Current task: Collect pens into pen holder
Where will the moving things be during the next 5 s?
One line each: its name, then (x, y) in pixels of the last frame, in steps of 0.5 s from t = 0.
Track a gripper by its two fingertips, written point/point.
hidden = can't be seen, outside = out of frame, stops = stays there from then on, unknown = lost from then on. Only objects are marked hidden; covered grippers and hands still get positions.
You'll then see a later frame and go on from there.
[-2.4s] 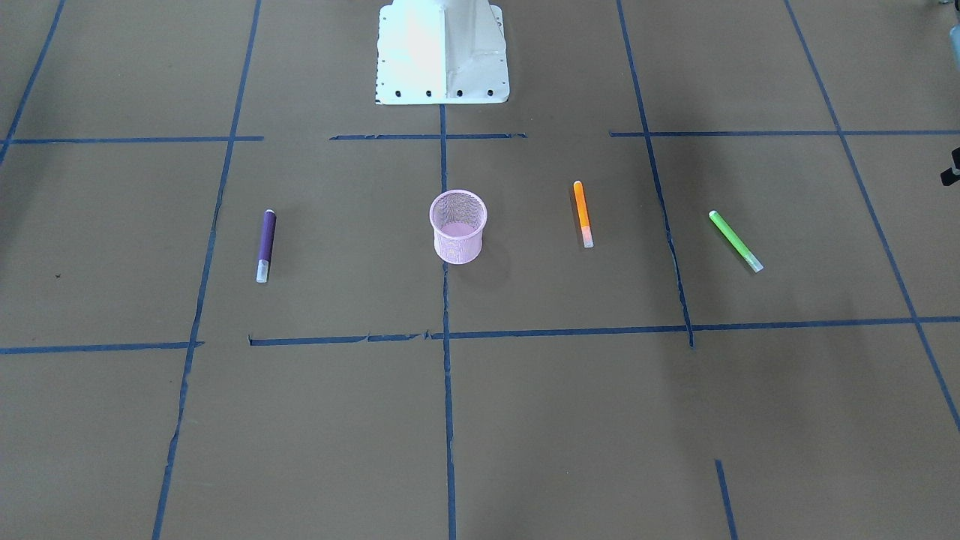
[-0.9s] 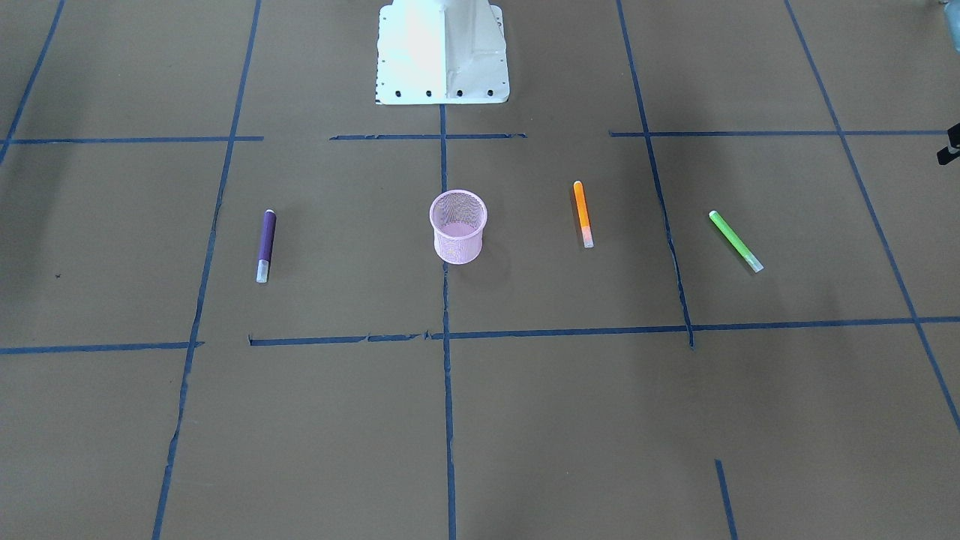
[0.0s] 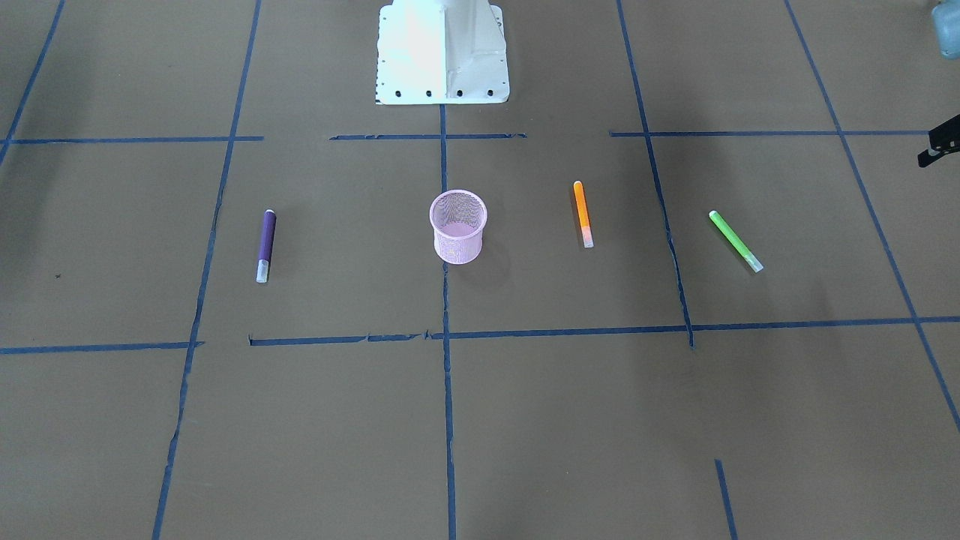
green highlighter pen: (735, 241) (735, 241) (735, 241) (735, 241) (736, 240) (736, 239) (657, 223) (573, 210) (496, 200) (455, 200) (456, 210)
robot's left gripper: outside/(923, 165) (889, 194)/(840, 191) (798, 223)/(753, 231) (774, 249)/(734, 258) (757, 254)/(735, 259) (748, 256)/(740, 257) (699, 242)/(690, 242) (539, 221)/(529, 217) (458, 204)/(447, 199) (459, 202)/(448, 197) (468, 210)/(451, 204)

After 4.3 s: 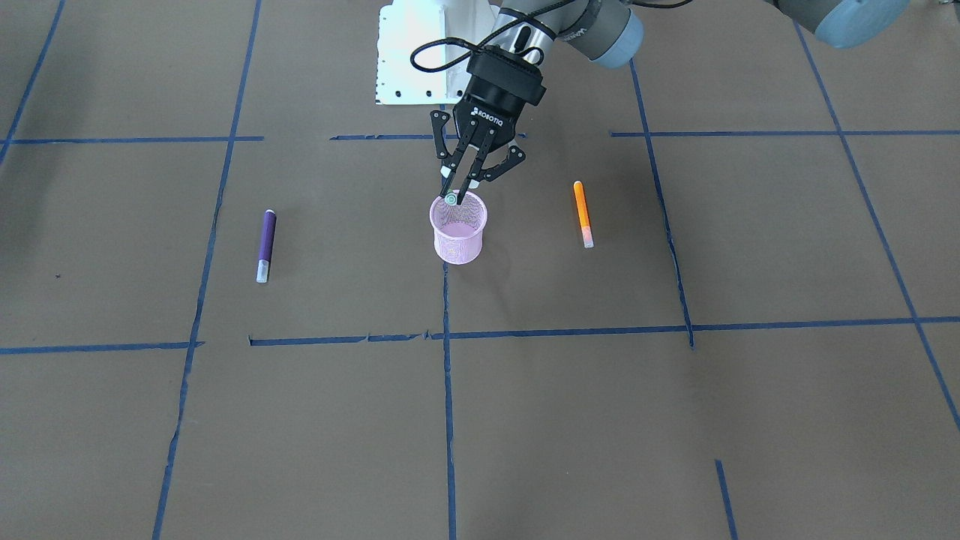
green highlighter pen: (454, 195) (456, 205) (457, 216) (458, 226) stops
robot's left gripper: (455, 201)/(444, 195) (463, 206)/(452, 202) (478, 205)/(438, 189) (503, 184)/(455, 164) (584, 176)/(534, 158) (598, 167)/(547, 148) (599, 166)/(549, 147) (600, 166)/(550, 148) (600, 164)/(550, 146) (600, 159)/(549, 139) (599, 155)/(548, 135)
robot's right gripper: outside outside outside outside outside outside outside outside outside outside (8, 216)/outside

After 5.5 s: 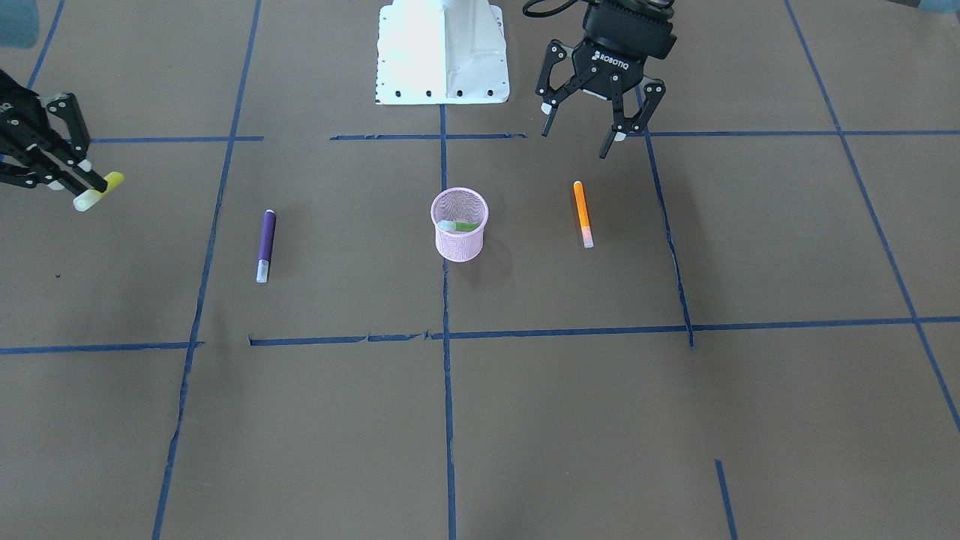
yellow highlighter pen: (99, 191) (236, 170) (373, 150) (418, 174) (447, 196) (467, 217) stops
robot's left gripper: (599, 155)/(547, 134) (598, 155)/(546, 134) (598, 154)/(545, 133) (599, 156)/(544, 134) (600, 157)/(544, 135) (599, 160)/(544, 138) (613, 183)/(561, 167) (623, 196)/(577, 187) (611, 211)/(572, 207) (606, 221)/(568, 220) (603, 234)/(568, 234)
robot's right gripper: (106, 191)/(95, 199) (240, 171)/(230, 180) (380, 145)/(370, 152) (435, 171)/(425, 177) (443, 186)/(434, 192) (460, 173)/(441, 183) (462, 160)/(408, 194) (395, 213)/(343, 244) (311, 250)/(259, 280) (286, 249)/(234, 279) (281, 247)/(230, 277)

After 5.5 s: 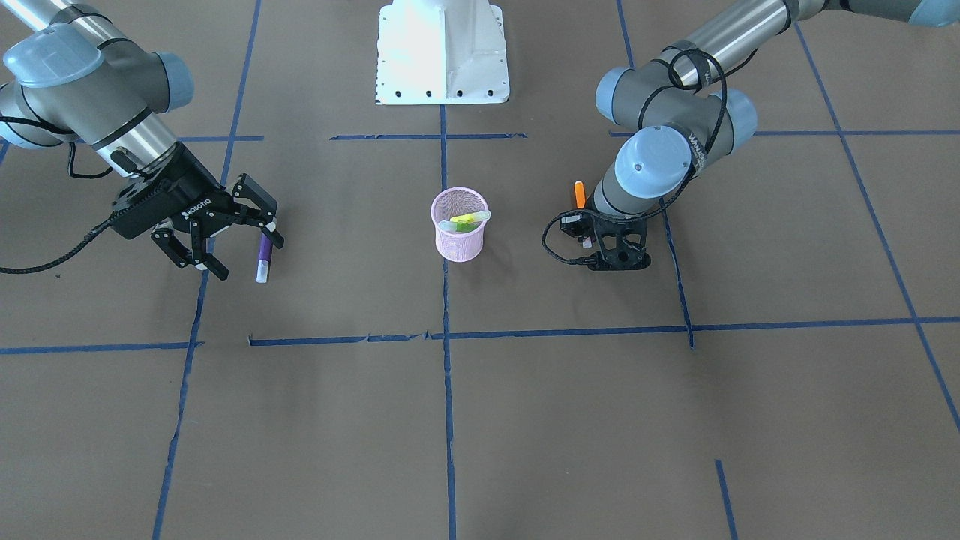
orange highlighter pen: (582, 214) (568, 199) (554, 184) (522, 183) (478, 191) (461, 198) (466, 203) (468, 210) (469, 216) stops
robot's left gripper: (590, 236)/(581, 236) (589, 234)/(581, 233) (564, 205)/(555, 203) (519, 172)/(509, 167) (469, 180)/(459, 174) (475, 209)/(465, 204) (475, 208)/(464, 203) (480, 203)/(449, 188) (499, 192)/(459, 171) (570, 209)/(529, 195) (659, 189)/(615, 184)
robot's right gripper: (281, 247)/(230, 277) (280, 249)/(229, 278) (279, 248)/(228, 278) (276, 250)/(223, 280) (273, 251)/(220, 281) (271, 253)/(219, 282) (271, 253)/(219, 282) (269, 253)/(217, 282) (272, 257)/(219, 280) (287, 249)/(233, 258) (297, 246)/(243, 252)

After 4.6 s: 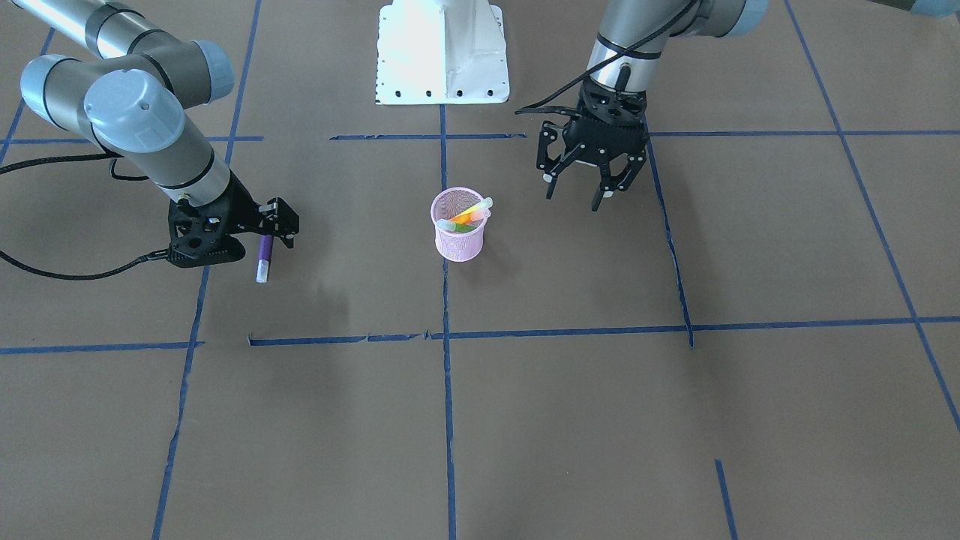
purple highlighter pen: (266, 246) (266, 246) (266, 246) (266, 246) (266, 246) (264, 245) (273, 240) (314, 215) (386, 172) (416, 179) (436, 199)
robot's left gripper: (592, 207)/(551, 195) (672, 185)/(627, 181) (692, 180)/(647, 178) (693, 179)/(648, 176) (693, 178)/(648, 176) (693, 178)/(648, 176) (693, 178)/(648, 175) (692, 177)/(647, 174) stops
robot's right gripper: (290, 245)/(236, 253) (299, 248)/(246, 253) (291, 256)/(245, 260) (287, 254)/(251, 257) (283, 253)/(258, 255) (272, 254)/(261, 255) (272, 253)/(262, 253) (316, 216)/(305, 218) (396, 174)/(386, 177) (430, 157)/(419, 161) (454, 173)/(443, 178)

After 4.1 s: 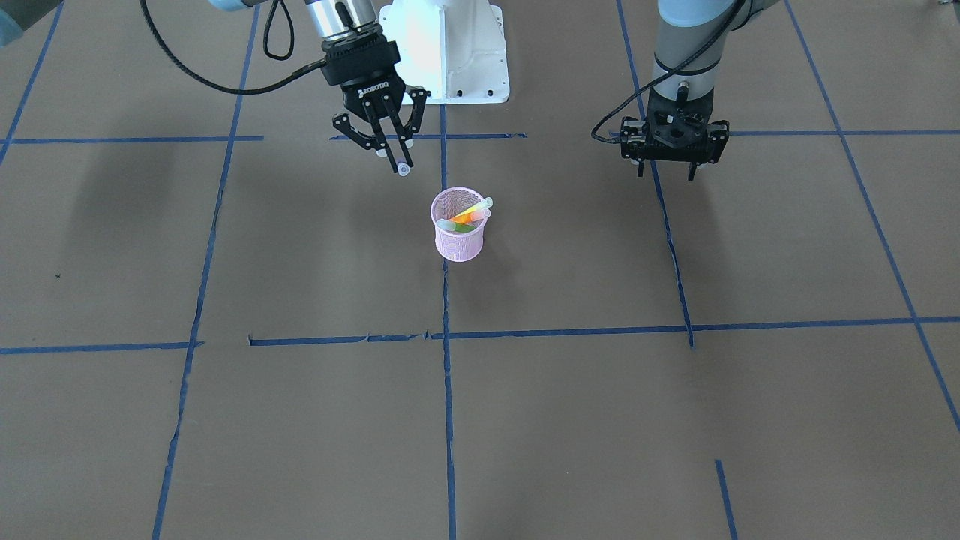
purple highlighter pen: (401, 164) (420, 183) (440, 203) (459, 222) stops
robot's left gripper: (689, 176)/(643, 172) (687, 175)/(641, 172) (687, 175)/(641, 171) (688, 175)/(640, 171) (689, 175)/(641, 171) (723, 181)/(675, 171) (815, 177)/(758, 166) (930, 163)/(864, 151) outside/(927, 145) outside/(936, 153) outside/(935, 151)
robot's right gripper: (410, 166)/(399, 170) (435, 158)/(424, 162) (455, 176)/(444, 180) (458, 180)/(439, 188) (472, 165)/(425, 185) (411, 199)/(363, 221) (268, 240)/(215, 260) (69, 246)/(7, 265) outside outside outside

